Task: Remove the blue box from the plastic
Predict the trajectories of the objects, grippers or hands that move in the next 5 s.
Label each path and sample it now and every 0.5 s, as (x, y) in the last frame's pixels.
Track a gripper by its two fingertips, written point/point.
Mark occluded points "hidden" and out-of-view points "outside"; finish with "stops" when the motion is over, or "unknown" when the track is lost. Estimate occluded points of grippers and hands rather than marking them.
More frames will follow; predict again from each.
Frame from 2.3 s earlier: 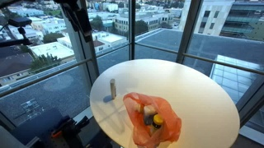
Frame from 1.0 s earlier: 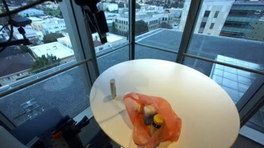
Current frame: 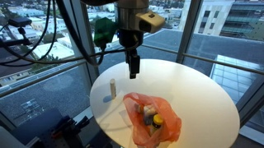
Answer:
gripper: (132, 78)/(128, 64) (137, 81)/(134, 67) (137, 82)/(134, 67) (141, 91)/(139, 75) (141, 108)/(140, 92) (137, 118)/(136, 101) (136, 122)/(135, 105) (140, 119)/(138, 103) (145, 116)/(142, 100) (150, 116)/(147, 101) (152, 117)/(149, 104)

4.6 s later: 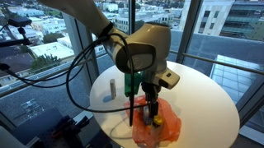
blue box: (149, 115) (150, 115) (150, 114) (144, 107) (137, 97) (132, 85) (129, 80) (129, 85) (128, 88) (127, 90) (127, 92)
gripper: (151, 117)/(148, 101) (151, 116)/(149, 106) (151, 114)/(150, 106) (147, 107)/(145, 99) (137, 96)/(135, 89) (132, 82)/(130, 77) (129, 77)/(126, 73) (130, 82)/(127, 78) (128, 85)/(126, 81) (128, 88)/(126, 84) (129, 89)/(126, 81)

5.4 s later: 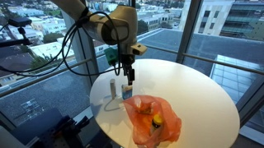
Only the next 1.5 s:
gripper: (130, 85)/(126, 76) (127, 77)/(121, 69) (122, 70)/(113, 63) (116, 61)/(105, 54)

